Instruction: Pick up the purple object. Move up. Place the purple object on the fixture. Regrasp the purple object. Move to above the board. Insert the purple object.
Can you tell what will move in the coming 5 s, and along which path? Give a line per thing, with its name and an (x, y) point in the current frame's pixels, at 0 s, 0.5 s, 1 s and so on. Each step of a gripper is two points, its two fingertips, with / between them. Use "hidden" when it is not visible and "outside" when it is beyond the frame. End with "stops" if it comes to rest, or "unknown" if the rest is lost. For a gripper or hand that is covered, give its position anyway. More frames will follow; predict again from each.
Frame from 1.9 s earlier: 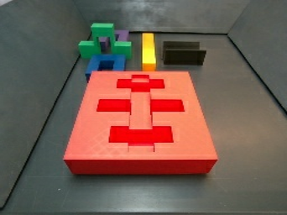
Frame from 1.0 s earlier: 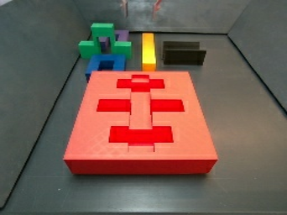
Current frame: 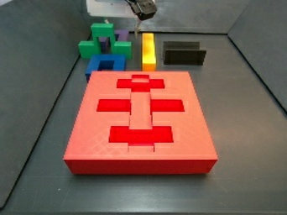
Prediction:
purple U-shaped block: (113, 39) (113, 39) (113, 39) (112, 39) (112, 39) (112, 38) (111, 34) (111, 22) (123, 8) (134, 6) (145, 9)
gripper: (135, 37)/(112, 36) (134, 41)/(111, 40) (133, 45)/(110, 43) (125, 45)/(115, 44) (126, 45)/(115, 44) (125, 45)/(114, 44) (125, 35)/(114, 35) (125, 27)/(114, 26) (140, 12)/(128, 11) (151, 9)/(139, 9) (164, 12)/(151, 12)

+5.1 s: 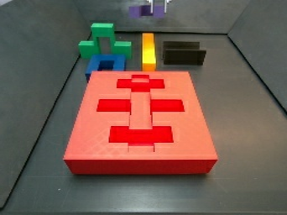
purple U-shaped block: (147, 9) (155, 20) (170, 22) (179, 25) (185, 29) (188, 36) (184, 40) (182, 42) (183, 43) (186, 44) (186, 45)
gripper: (165, 12)/(153, 13) (175, 22)/(162, 21) (189, 21)/(176, 21) (200, 21)/(186, 22) (207, 24)/(193, 25) (208, 30)/(194, 31) (204, 36)/(191, 37) (200, 40)/(187, 39) (205, 38)/(192, 38) (206, 41)/(193, 42) (211, 41)/(187, 42)

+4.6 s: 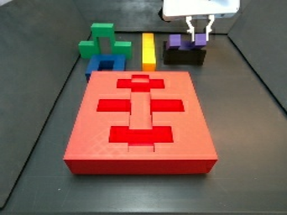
gripper: (206, 41)/(193, 42) (214, 40)/(185, 42) (221, 28)/(190, 31) (227, 20)/(196, 22) (233, 23)/(202, 26) (228, 26)/(198, 29) (224, 27)/(193, 29) (219, 29)/(189, 29) (217, 33)/(188, 30) (218, 36)/(189, 35) (213, 43)/(185, 43)

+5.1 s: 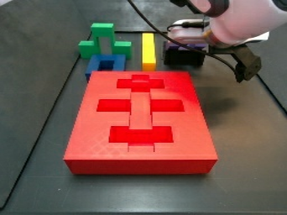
purple U-shaped block: (186, 45) (185, 45) (184, 45) (184, 42) (188, 31) hidden hidden hidden hidden hidden hidden
gripper: (212, 44)/(185, 44) (206, 43)/(193, 43) (204, 43)/(191, 43) (201, 44)/(188, 44) (209, 22)/(195, 21) outside outside outside outside outside outside

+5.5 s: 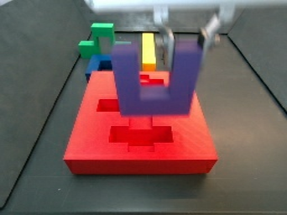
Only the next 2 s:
purple U-shaped block: (157, 81) (154, 94) (149, 102) (145, 110) (142, 115)
gripper: (197, 61)/(167, 62) (196, 80)/(167, 81) (187, 93)/(159, 93) (181, 99)/(154, 99) (180, 107)/(154, 107)

